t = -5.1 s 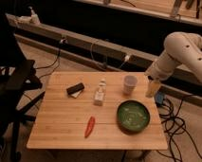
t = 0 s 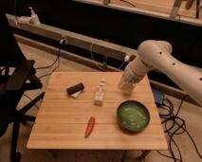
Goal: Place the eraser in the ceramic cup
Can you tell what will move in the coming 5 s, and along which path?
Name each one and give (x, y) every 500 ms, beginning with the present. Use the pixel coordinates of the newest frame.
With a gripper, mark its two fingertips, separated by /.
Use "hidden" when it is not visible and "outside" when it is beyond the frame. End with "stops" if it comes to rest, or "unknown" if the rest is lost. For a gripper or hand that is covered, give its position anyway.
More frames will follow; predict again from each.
robot's right gripper: (121, 92)/(121, 84) (116, 94)/(116, 86) (120, 93)/(119, 85) (116, 95)/(116, 87) (111, 99)/(110, 81) (94, 97)/(94, 81) (95, 92)/(95, 85) (92, 89)/(93, 82) (97, 88)/(98, 82) (95, 91)/(97, 77) (89, 96)/(90, 81)

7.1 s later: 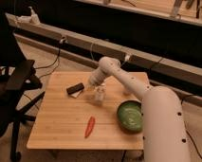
small white block: (76, 93) (76, 93) (76, 93) (76, 93) (76, 93) (76, 93) (76, 93) (75, 94) (73, 95) stops
robot's right gripper: (86, 95)/(86, 85) (84, 94)/(84, 77) (80, 93)/(78, 77) (77, 96)/(74, 82) (76, 94)/(74, 85) (77, 92)/(75, 82) (76, 91)/(73, 74) (77, 95)/(74, 79) (78, 99)/(76, 88) (77, 96)/(77, 91) (77, 96)/(77, 91)

